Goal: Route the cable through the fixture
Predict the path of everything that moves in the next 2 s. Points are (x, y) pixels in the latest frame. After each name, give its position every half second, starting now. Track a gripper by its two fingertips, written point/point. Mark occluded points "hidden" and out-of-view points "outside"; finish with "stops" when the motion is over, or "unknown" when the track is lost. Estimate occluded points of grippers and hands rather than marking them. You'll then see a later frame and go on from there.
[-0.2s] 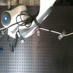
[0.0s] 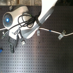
robot's right gripper: (20, 28)/(20, 27) (22, 30)/(23, 30) (23, 32)/(23, 31) (19, 31)/(19, 31) (19, 32)/(19, 31)

